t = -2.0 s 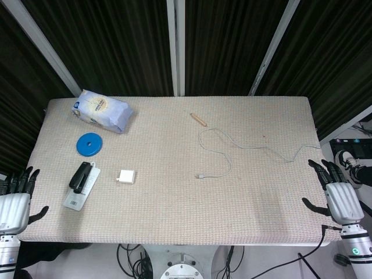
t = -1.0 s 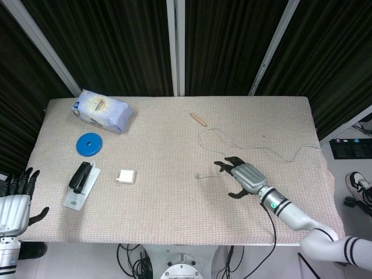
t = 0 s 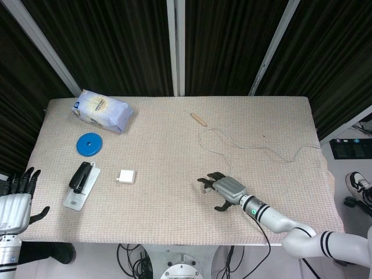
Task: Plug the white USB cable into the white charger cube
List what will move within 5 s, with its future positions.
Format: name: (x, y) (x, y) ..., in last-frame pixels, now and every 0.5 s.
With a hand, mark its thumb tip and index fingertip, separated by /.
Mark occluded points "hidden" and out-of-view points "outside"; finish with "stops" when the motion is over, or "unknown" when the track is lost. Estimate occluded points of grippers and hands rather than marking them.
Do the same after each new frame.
white USB cable: (239, 149) (239, 150) (239, 150) (239, 150) (239, 150) (239, 150) (240, 150) (243, 148) (248, 147) stops
left robot hand: (49, 207)/(40, 170) (49, 207)/(41, 171) (49, 208)/(40, 171) (48, 208)/(39, 171) (48, 208)/(38, 171) (48, 208)/(38, 171) (48, 208)/(40, 171) (78, 194)/(80, 159) (120, 181)/(128, 156) (122, 184)/(127, 167) (126, 184)/(130, 168)
right robot hand: (214, 208)/(198, 180) (215, 199)/(203, 183) (214, 194)/(205, 185) (212, 193)/(205, 187) (211, 192)/(204, 186) (211, 192)/(204, 186) (212, 191)/(205, 185) (227, 177)/(223, 171) (241, 160)/(239, 153) (243, 161)/(241, 155) (244, 162)/(242, 156)

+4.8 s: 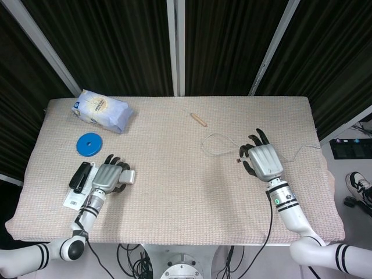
white charger cube: (127, 177) (128, 176) (139, 166) (150, 159) (158, 156) (160, 155) stops
white USB cable: (249, 148) (249, 148) (243, 148) (238, 147) (234, 145) stops
left robot hand: (125, 185)/(129, 168) (127, 183)/(130, 167) (139, 174)/(142, 158) (151, 167)/(154, 151) (158, 164)/(161, 147) (160, 163)/(164, 146) stops
right robot hand: (244, 162)/(241, 156) (245, 162)/(242, 156) (224, 164)/(222, 158) (203, 164)/(201, 158) (187, 162)/(185, 156) (181, 161)/(180, 155) (178, 160)/(177, 154) (176, 159)/(175, 153) stops

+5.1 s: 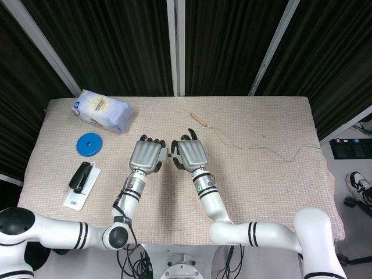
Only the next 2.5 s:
white charger cube: (160, 154) (161, 154) (159, 154) (153, 156) (155, 162) (156, 163)
left robot hand: (161, 162)/(164, 145) (161, 162)/(165, 145) (159, 162)/(163, 145) (153, 164)/(157, 147) (138, 164)/(141, 139) (80, 175)/(77, 146)
right robot hand: (174, 158)/(173, 152) (172, 158)/(171, 152) (176, 164)/(172, 138) (188, 166)/(183, 128) (223, 164)/(220, 125) (277, 179)/(281, 140)

